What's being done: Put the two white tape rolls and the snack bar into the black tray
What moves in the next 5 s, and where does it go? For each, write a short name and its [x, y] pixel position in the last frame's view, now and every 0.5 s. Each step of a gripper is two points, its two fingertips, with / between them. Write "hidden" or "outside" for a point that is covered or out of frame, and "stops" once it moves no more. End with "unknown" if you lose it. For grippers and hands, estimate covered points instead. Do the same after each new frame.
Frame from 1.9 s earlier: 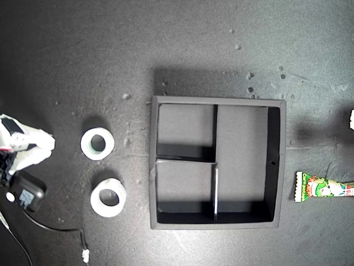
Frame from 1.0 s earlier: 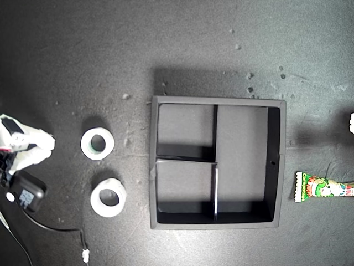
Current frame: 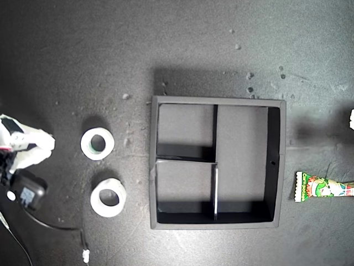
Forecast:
white tape roll with green core: [97, 144] [97, 144] [97, 144] [97, 144] [97, 144] [97, 144] [97, 144] [86, 144] [90, 140] [155, 164] [185, 187]
left gripper: [54, 144]/[50, 152] [63, 145]/[61, 156] [74, 143]/[67, 162] [88, 138]/[70, 170] [94, 140]/[72, 173] [99, 144]/[72, 174] [103, 146]/[74, 173] [89, 144]/[77, 155] [90, 140]/[81, 155] [157, 165]/[147, 178] [185, 188]/[175, 199]
right gripper: [351, 115]/[350, 125] [348, 117]/[346, 126] [345, 118]/[344, 127] [344, 118]/[342, 127] [343, 119]/[342, 128] [343, 121]/[342, 130] [343, 121]/[341, 131] [339, 114]/[337, 126] [334, 101]/[332, 111] outside [319, 175]/[327, 218]

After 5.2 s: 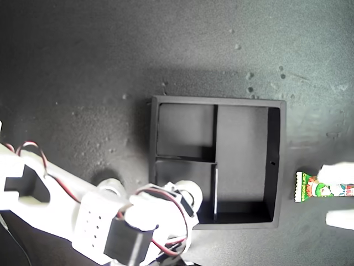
white tape roll: [108, 197] [108, 197] [108, 197] [108, 197] [108, 197] [108, 197] [108, 197] [108, 197] [100, 198] [91, 198] [126, 177]
green wrapped snack bar: [344, 189] [344, 189] [347, 192] [346, 176] [347, 138] [353, 95] [348, 124] [335, 145] [341, 147] [346, 150] [334, 138]
left gripper: [187, 196]/[177, 207] [198, 185]/[174, 207] [205, 175]/[178, 206] [137, 172]/[114, 205] [89, 179]/[68, 210] [87, 191]/[63, 221] [102, 195]/[77, 223] [111, 198]/[87, 224] [101, 200]/[84, 219] [90, 202]/[81, 214] [127, 178]/[116, 193]
right gripper: [319, 175]/[327, 218] [323, 187]/[331, 233] [332, 179]/[338, 213] [336, 164]/[336, 184] [340, 130]/[335, 145] [344, 93]/[337, 104] [323, 113]/[312, 126] [294, 131]/[284, 142] [307, 131]/[297, 142] [320, 131]/[310, 142] [320, 130]/[322, 148]

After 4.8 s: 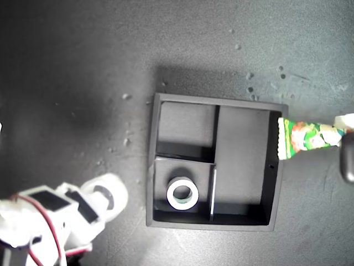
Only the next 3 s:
white tape roll: [104, 198] [159, 145] [182, 127] [185, 133] stops
green wrapped snack bar: [346, 134] [316, 145] [286, 151] [256, 155] [249, 156] stops
left gripper: [105, 199]/[93, 215] [160, 146]/[150, 159] [185, 119]/[173, 139] [189, 110]/[175, 144] [154, 113]/[143, 143] [109, 120]/[102, 141] [65, 126]/[62, 139]
right gripper: [335, 122]/[334, 141] [298, 143]/[304, 158] [263, 151]/[276, 165] [229, 148]/[249, 166] [253, 139]/[269, 155] [292, 127]/[300, 140] [331, 116]/[332, 126]

